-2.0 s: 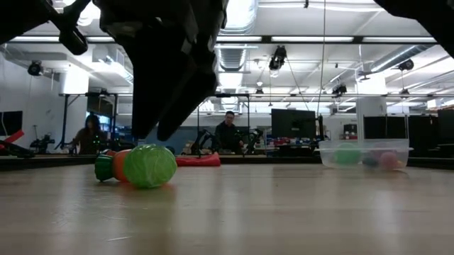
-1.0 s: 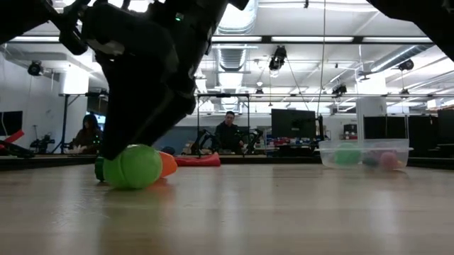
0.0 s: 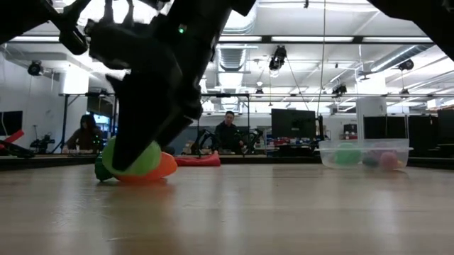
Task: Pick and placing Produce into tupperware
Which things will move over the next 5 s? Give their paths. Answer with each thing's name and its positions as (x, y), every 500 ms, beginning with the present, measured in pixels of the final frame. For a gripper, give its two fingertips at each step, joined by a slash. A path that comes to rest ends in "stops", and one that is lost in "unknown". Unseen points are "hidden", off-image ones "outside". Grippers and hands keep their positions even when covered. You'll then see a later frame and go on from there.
light green toy cabbage: (132, 156) (220, 114) (309, 73) (348, 109) (355, 136) (352, 151) stops
orange toy carrot: (136, 166) (136, 166) (136, 166) (136, 166) (136, 166) (136, 166) (136, 166) (136, 166) (131, 166) (123, 166) (106, 169)
robot's left gripper: outside outside outside outside outside outside outside outside stops
robot's right gripper: (123, 168)/(140, 165) (206, 64)/(222, 79) (295, 72)/(313, 74) (339, 119)/(360, 117) (349, 142)/(369, 141) (329, 143)/(350, 141) (277, 107)/(299, 112) (179, 126)/(206, 135) (154, 143)/(181, 149) (143, 161)/(168, 164) (152, 166)/(170, 167)

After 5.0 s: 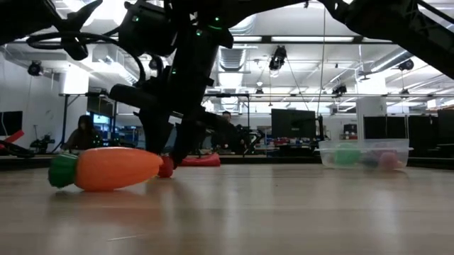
red toy strawberry: (163, 166) (168, 166) (167, 166) (206, 114) (267, 84) (345, 94) (360, 118) (373, 142) (375, 156) stops
robot's right gripper: (152, 166)/(170, 167) (158, 171)/(173, 171) (157, 170)/(170, 171) (195, 121)/(206, 122) (259, 89)/(269, 89) (338, 100)/(349, 98) (365, 141)/(376, 139) (362, 145)/(377, 143) (297, 109)/(315, 116) (210, 88)/(218, 101) (110, 131)/(138, 132)

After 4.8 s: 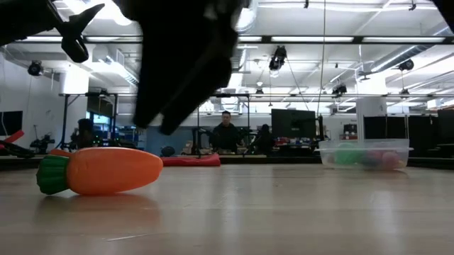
orange toy carrot: (100, 171) (100, 171) (92, 171) (87, 171) (91, 168) (120, 135) (209, 69) (311, 65) (369, 122) (370, 144) (367, 146)
robot's right gripper: (148, 128)/(168, 132) (92, 138)/(120, 136) (92, 165)/(119, 160) (73, 167)/(107, 165) (81, 183)/(112, 179) (84, 141)/(105, 144) (221, 69)/(234, 71) (327, 79)/(340, 76) (366, 129)/(380, 127) (363, 152)/(381, 150) (337, 107)/(357, 105)

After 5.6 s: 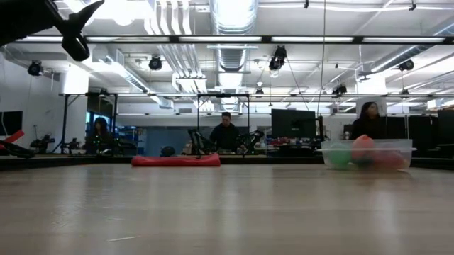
robot's right gripper: outside outside outside outside/(347, 5) (362, 16)/(355, 34) (353, 67)/(351, 78) (357, 98)/(357, 107) (357, 99)/(361, 114) stops

